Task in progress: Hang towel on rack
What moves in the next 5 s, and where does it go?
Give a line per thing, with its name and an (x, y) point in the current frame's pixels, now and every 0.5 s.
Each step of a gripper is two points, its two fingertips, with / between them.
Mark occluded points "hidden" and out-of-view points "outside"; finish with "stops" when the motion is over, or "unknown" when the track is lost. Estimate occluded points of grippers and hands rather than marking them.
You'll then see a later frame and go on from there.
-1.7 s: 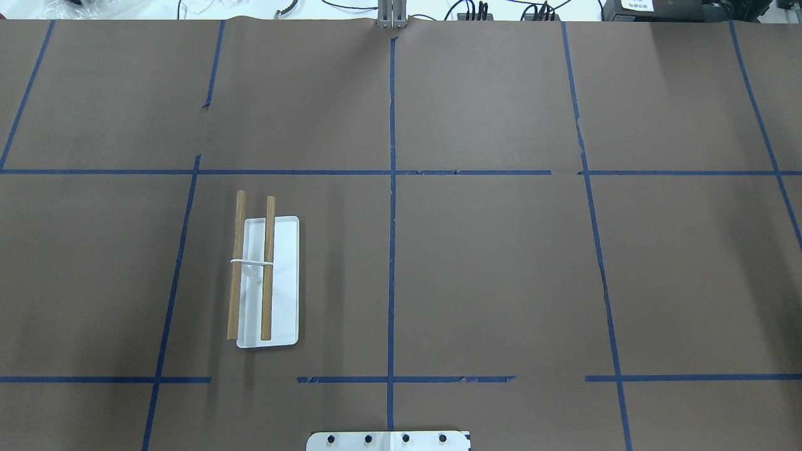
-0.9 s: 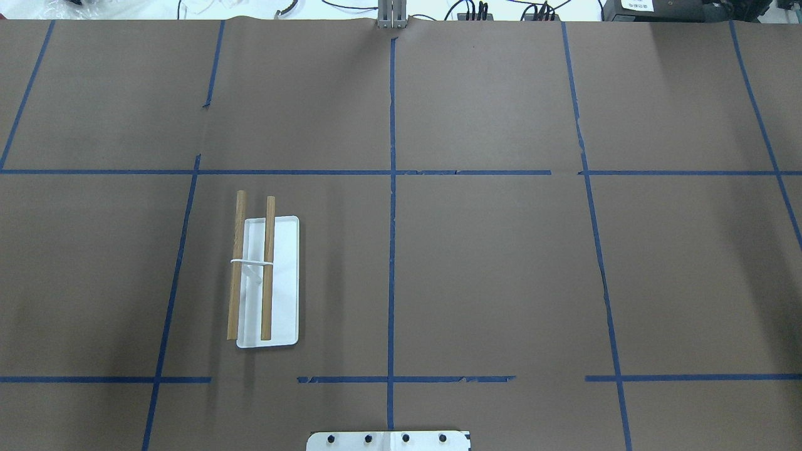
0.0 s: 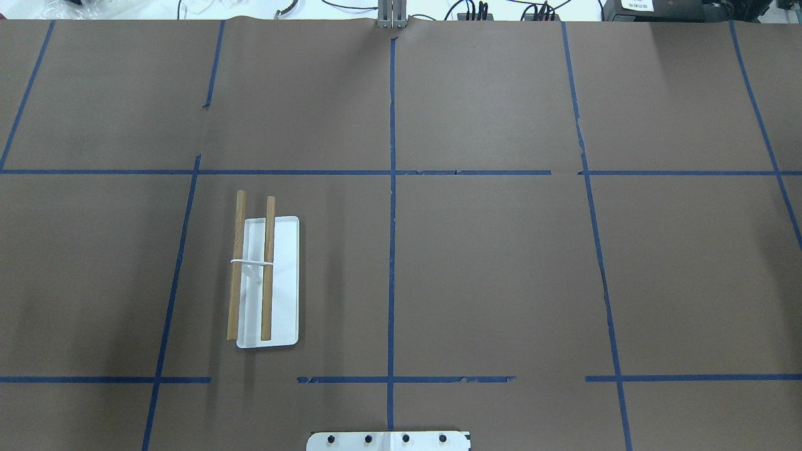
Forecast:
purple towel: hidden hidden hidden hidden hidden hidden hidden hidden (769, 221) (637, 190) (494, 200)
robot's left gripper: outside outside outside outside outside outside outside outside outside outside (99, 156)/(131, 140)
robot's right gripper: outside outside outside outside outside outside outside outside outside (670, 151)/(671, 151) (501, 161)/(501, 161)

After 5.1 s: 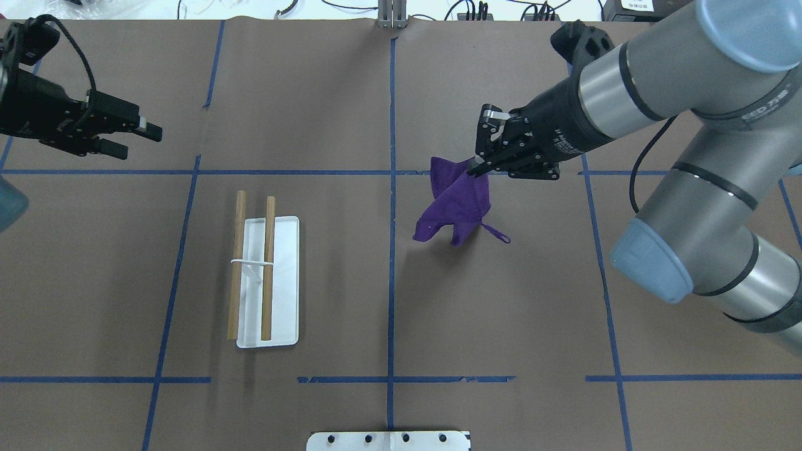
purple towel: (455, 204) (430, 207) (406, 210) (385, 213) (386, 215) (387, 217) (388, 216) (388, 209) (394, 196) stops
robot's left gripper: (129, 153)/(161, 137) (235, 162)/(269, 130) (320, 167)/(350, 115) (340, 169)/(367, 115) (361, 178)/(386, 129) (371, 180)/(391, 141) (375, 173)/(387, 151) (356, 184)/(373, 151) (350, 189)/(372, 145) (357, 187)/(377, 141) (371, 173)/(377, 160)
robot's right gripper: (471, 170)/(471, 170) (418, 182)/(418, 182) (384, 171)/(384, 171) (372, 174)/(373, 174) (374, 178)/(374, 178) (374, 178)/(374, 178) (373, 176)/(373, 176) (380, 163)/(381, 163) (384, 148)/(384, 148) (379, 146)/(380, 146) (378, 146)/(378, 146)

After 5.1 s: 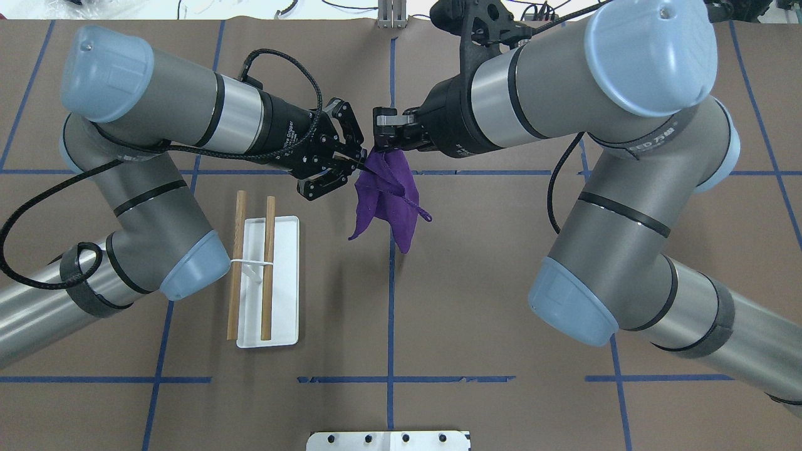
purple towel: (387, 197) (385, 193) (377, 200) (305, 238) (268, 254) (240, 265) (247, 266) (263, 269) stops
robot's left gripper: (373, 170)/(375, 164) (371, 166)/(372, 165) (357, 169)/(357, 167) (286, 206)/(287, 205) (210, 260)/(211, 260) (166, 253)/(167, 252) (162, 251)/(163, 250) (128, 239)/(151, 216) (36, 203)/(63, 192) outside outside
robot's right gripper: (378, 145)/(379, 145) (384, 146)/(386, 146) (397, 149)/(444, 155) (465, 152)/(516, 159) (484, 152)/(534, 158) (489, 152)/(540, 159) (495, 149)/(545, 156) (537, 140)/(586, 149) (673, 122)/(722, 123) outside outside

